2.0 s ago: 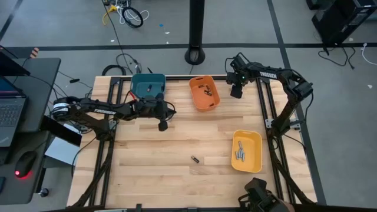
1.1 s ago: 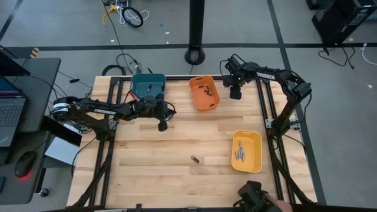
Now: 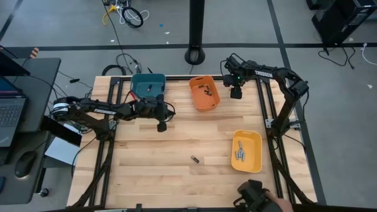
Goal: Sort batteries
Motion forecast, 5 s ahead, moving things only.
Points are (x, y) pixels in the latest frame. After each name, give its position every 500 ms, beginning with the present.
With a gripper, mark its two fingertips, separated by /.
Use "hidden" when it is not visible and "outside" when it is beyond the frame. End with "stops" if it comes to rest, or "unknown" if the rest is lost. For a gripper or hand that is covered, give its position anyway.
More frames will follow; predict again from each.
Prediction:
robot's right gripper: (233, 92)/(234, 86) (232, 94)/(233, 88) (232, 93)/(233, 90) (232, 93)/(232, 92) (233, 91)/(233, 90) (232, 91)/(232, 90) (234, 105)/(234, 103) (241, 135)/(242, 134) (245, 148)/(245, 147) (244, 147)/(244, 146) (243, 146)/(246, 141)

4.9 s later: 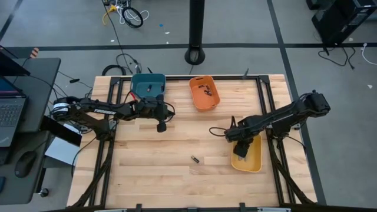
robot's left gripper: (175, 114)/(175, 114) (172, 117)/(172, 118) (167, 116)/(169, 118) (169, 114)/(173, 118) (168, 115)/(173, 119) (169, 116)/(174, 120) (171, 118)/(172, 119) (172, 111)/(173, 113) (147, 87)/(148, 88) (146, 87)/(147, 88) (145, 90)/(147, 91)
robot's right gripper: (244, 147)/(246, 143) (231, 138)/(233, 131) (210, 133)/(212, 125) (208, 128)/(210, 120) (207, 128)/(208, 120) (207, 129)/(208, 121) (206, 126)/(207, 119) (203, 124)/(204, 117) stops

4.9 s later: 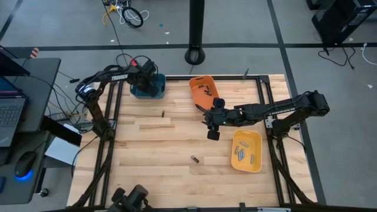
robot's left gripper: (145, 90)/(147, 91) (146, 88)/(148, 90) (147, 83)/(150, 85) (161, 110)/(162, 111) (160, 115)/(162, 116) (162, 112)/(165, 114) (162, 112)/(166, 114) (163, 113)/(167, 116) (166, 118)/(167, 120) (167, 121)/(167, 122) (170, 123)/(170, 123)
robot's right gripper: (202, 122)/(204, 115) (202, 122)/(203, 115) (202, 120)/(203, 114) (201, 125)/(201, 124) stops

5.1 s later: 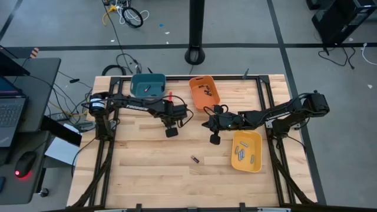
robot's left gripper: (172, 122)/(172, 122) (173, 139)/(173, 141) (176, 150)/(176, 159) (175, 157)/(176, 168) (175, 159)/(175, 167) (172, 161)/(172, 169) (171, 163)/(171, 165) (174, 162)/(174, 162) (177, 159)/(177, 160) (180, 159)/(180, 159) (183, 159)/(183, 160)
robot's right gripper: (202, 125)/(202, 125) (202, 126)/(203, 125) (203, 129)/(203, 128) (204, 135)/(204, 134) (205, 141)/(205, 140) (206, 146)/(206, 146) (203, 152)/(203, 151) (195, 158)/(195, 157) (187, 165)/(187, 159) (186, 161)/(186, 154) (186, 162)/(186, 155)

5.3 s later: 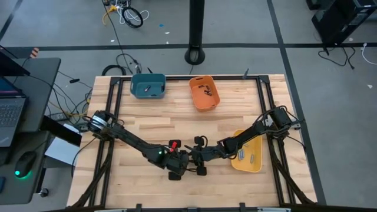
robot's left gripper: (183, 159)/(183, 160) (185, 159)/(185, 159) (186, 150)/(186, 151) (186, 152)/(186, 152) (181, 141)/(181, 141) (178, 131)/(178, 131) (178, 127)/(178, 128) (180, 128)/(180, 128) (180, 128)/(180, 128) (180, 129)/(180, 129) (177, 133)/(177, 133)
robot's right gripper: (187, 161)/(186, 156) (187, 161)/(187, 159) (189, 159)/(189, 157) (197, 131)/(197, 130) (205, 90)/(205, 88) (208, 86)/(209, 85) (216, 87)/(217, 86) (208, 92)/(208, 91) (208, 92)/(210, 88) (207, 94)/(207, 94) (201, 139)/(201, 138)

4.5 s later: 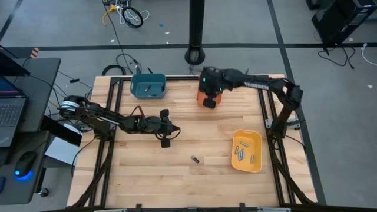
black and copper battery: (195, 160) (195, 160) (195, 160) (195, 160) (195, 160) (191, 150) (187, 127) (181, 114) stops
robot's left gripper: (180, 129)/(180, 129) (177, 133)/(177, 133) (176, 139)/(176, 139) (175, 142)/(175, 142) (175, 142)/(175, 142) (177, 137)/(177, 137) (173, 121)/(173, 121) (174, 113)/(174, 117) (177, 109)/(178, 118) (180, 111)/(180, 118) (180, 113)/(180, 115)
robot's right gripper: (207, 94)/(207, 94) (201, 139)/(201, 138) (198, 165)/(200, 160) (196, 164)/(199, 157) (197, 162)/(198, 160) (194, 155)/(195, 153) (189, 130)/(189, 128) (185, 114)/(185, 111) (182, 114)/(182, 112) stops

